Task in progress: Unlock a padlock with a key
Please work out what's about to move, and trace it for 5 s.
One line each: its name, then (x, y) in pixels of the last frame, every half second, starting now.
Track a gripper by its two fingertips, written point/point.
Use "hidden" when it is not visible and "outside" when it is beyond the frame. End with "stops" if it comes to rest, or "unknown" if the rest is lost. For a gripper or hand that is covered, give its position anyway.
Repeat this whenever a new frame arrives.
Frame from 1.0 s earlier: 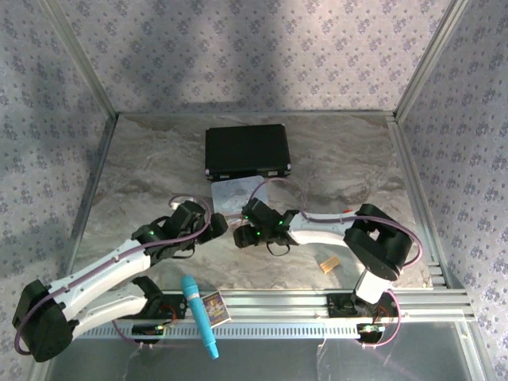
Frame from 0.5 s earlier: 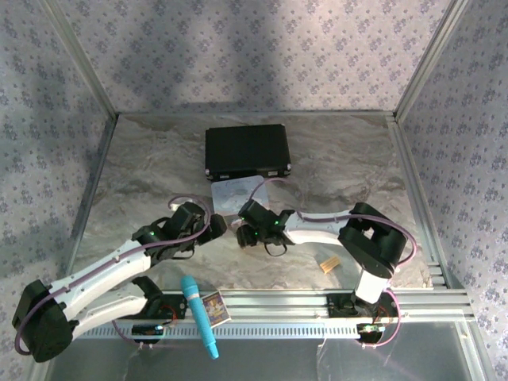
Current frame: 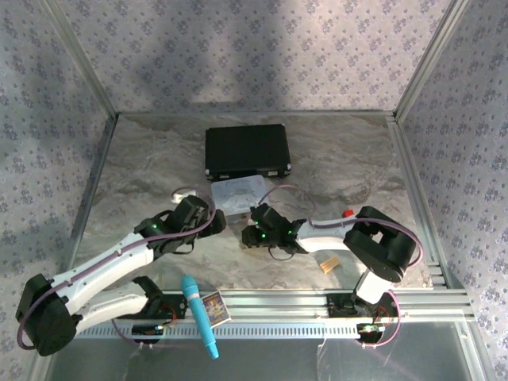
brass padlock with key: (245, 233) (247, 230) (249, 228) (251, 226) (250, 226) (254, 222) (260, 217) (269, 222) (285, 228) (297, 232) (300, 233)
robot's left gripper: (197, 221)/(223, 214) (225, 191)/(246, 209) (233, 203)/(241, 216) (236, 204)/(241, 212) (236, 204)/(241, 212) (237, 205)/(241, 212) (237, 204)/(242, 212) (234, 202)/(240, 212) (223, 198)/(241, 219) (206, 194)/(230, 208) (176, 187)/(207, 190)
robot's right gripper: (244, 236)/(247, 235) (248, 234)/(249, 234) (250, 233)/(251, 233) (251, 228)/(252, 229) (253, 226)/(254, 227) (251, 225)/(252, 226) (263, 214)/(263, 215) (270, 223)/(271, 224) (282, 227)/(283, 227) (298, 233)/(308, 235) (308, 199)/(336, 199)

